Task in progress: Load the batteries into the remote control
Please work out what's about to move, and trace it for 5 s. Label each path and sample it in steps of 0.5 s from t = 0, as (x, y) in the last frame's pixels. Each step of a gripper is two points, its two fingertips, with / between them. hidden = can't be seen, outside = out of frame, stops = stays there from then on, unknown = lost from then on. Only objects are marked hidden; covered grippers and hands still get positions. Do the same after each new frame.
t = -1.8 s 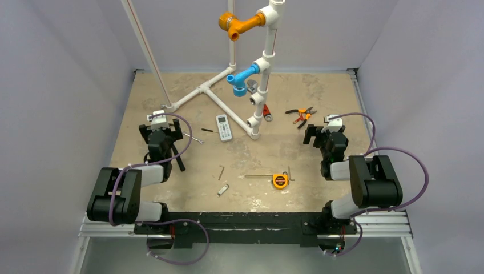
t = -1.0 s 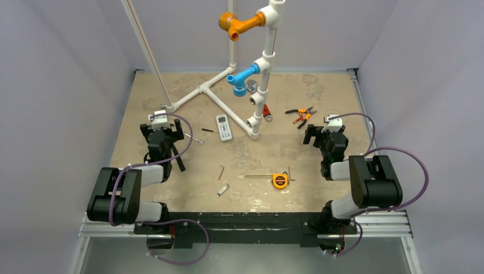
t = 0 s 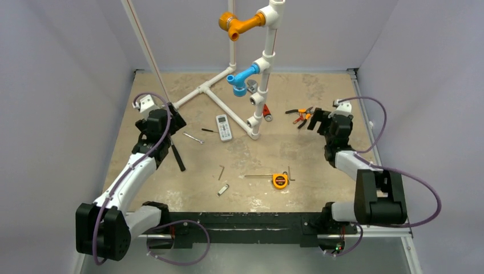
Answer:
white remote control: (224, 127) (224, 127) (224, 127) (224, 127) (224, 127) hidden hidden hidden hidden (212, 137) (218, 147)
robot's left gripper: (159, 128)/(177, 117) (165, 135)/(181, 121) (166, 138)/(182, 125) (172, 134)/(190, 125) (169, 135)/(187, 127) (163, 140)/(181, 130) (162, 140)/(181, 130) (163, 141)/(181, 131) (162, 141)/(180, 131) (164, 142)/(182, 131) (176, 139)/(191, 129)
robot's right gripper: (312, 118)/(332, 122) (320, 123)/(337, 135) (293, 135)/(307, 142) (257, 167)/(273, 163) (217, 160)/(233, 151) (207, 142)/(223, 135) (215, 132)/(230, 128) (220, 133)/(231, 130) (219, 134)/(228, 132) (211, 138)/(220, 134) (218, 160)/(226, 155)

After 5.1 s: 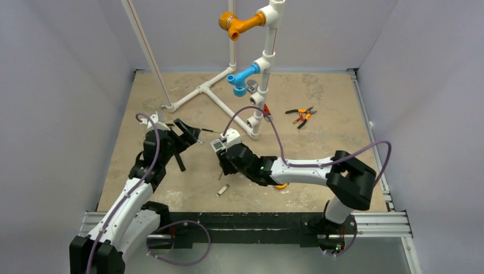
white remote control: (221, 151) (236, 153) (237, 154) (238, 154) (239, 154) (241, 152) (244, 150) (245, 149) (248, 147) (250, 147) (244, 151)
robot's left gripper: (184, 139)/(198, 130) (213, 140)/(225, 134) (232, 147)/(240, 144) (241, 145)/(242, 145) (238, 141)/(240, 141) (241, 137)/(242, 138) (245, 137)/(245, 137) (245, 136)/(246, 136) (238, 136)/(246, 134) (228, 143)/(241, 135) (226, 151)/(239, 141)
robot's right gripper: (222, 162)/(230, 157) (237, 166)/(245, 161) (237, 166)/(245, 161) (238, 167)/(248, 160) (256, 150)/(267, 146) (252, 159)/(255, 154) (248, 159)/(247, 157) (246, 160)/(246, 159) (249, 153)/(251, 152) (255, 160)/(257, 158) (251, 164)/(253, 161)

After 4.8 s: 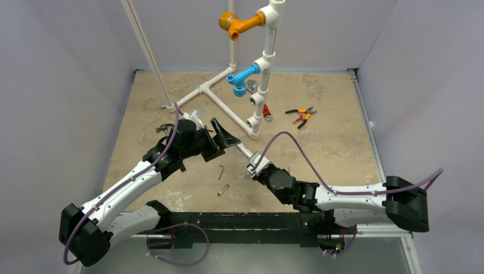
robot's left gripper: (225, 151)/(239, 141) (228, 152)/(239, 142) (233, 148)/(238, 144) (235, 149)/(237, 148) (238, 149)/(240, 148) (242, 149)/(243, 149) (243, 150)/(244, 150) (244, 152)/(246, 152) stops
robot's right gripper: (253, 162)/(256, 159) (248, 162)/(251, 159) (243, 158)/(246, 156) (236, 164)/(246, 154) (243, 161)/(255, 148) (240, 171)/(250, 158) (243, 171)/(252, 159) stops

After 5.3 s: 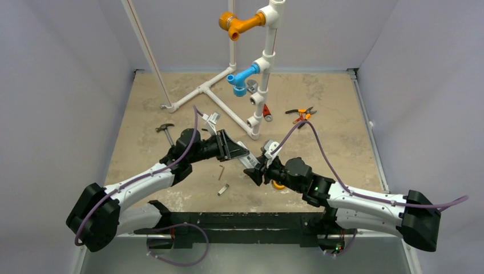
white remote control: (247, 157) (247, 158) (247, 159) (246, 159) (247, 158) (248, 159) (248, 163) (246, 172) (246, 176) (247, 179) (249, 181)
white battery cover: (250, 161) (250, 161) (250, 162) (249, 163) (250, 162) (251, 162) (251, 167) (249, 177) (248, 181) (250, 183) (251, 185)
robot's left gripper: (247, 152)/(248, 151) (247, 152)/(248, 152) (246, 153)/(248, 152) (246, 151)/(248, 150) (246, 151)/(249, 150) (247, 151)/(248, 150) (246, 154)/(247, 155) (245, 164)/(246, 165) (246, 169)/(246, 170) (249, 177)/(249, 176) (247, 174)/(247, 174)
robot's right gripper: (245, 169)/(251, 161) (246, 170)/(252, 162) (245, 171)/(252, 162) (245, 172)/(251, 163) (246, 170)/(253, 162) (247, 170)/(253, 162) (251, 172)/(260, 156) (255, 178)/(261, 162) (254, 184)/(255, 176) (251, 202)/(249, 195) (255, 199)/(253, 192)

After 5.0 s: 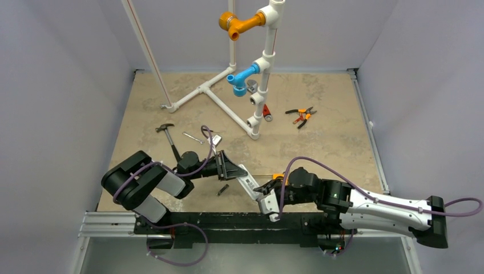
white battery cover: (251, 185) (251, 185) (251, 185) (251, 183) (251, 183) (253, 185) (256, 188) hidden hidden hidden (297, 186)
robot's right gripper: (255, 199)/(253, 192) (255, 195)/(253, 189) (255, 192)/(254, 187) (254, 191)/(254, 186) (255, 188)/(255, 183) (257, 189)/(256, 184) (259, 193)/(258, 185) (258, 192)/(258, 184) (275, 162)/(285, 156) (299, 160)/(311, 163) (298, 161)/(307, 164)

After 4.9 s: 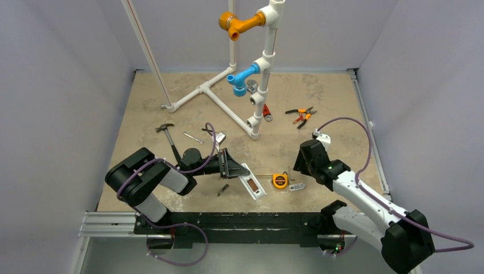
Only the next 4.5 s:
small red battery: (297, 120) (297, 120) (297, 120) (297, 120) (297, 120) (291, 125) (283, 142) (291, 156) stops
robot's right gripper: (297, 164)/(306, 167) (304, 133)/(310, 136) (299, 118)/(302, 120) (295, 118)/(297, 119) (296, 118)/(299, 120) (295, 119)/(295, 119) (286, 140)/(286, 140) (288, 152)/(294, 153) (288, 155)/(292, 156) (292, 159)/(292, 159)

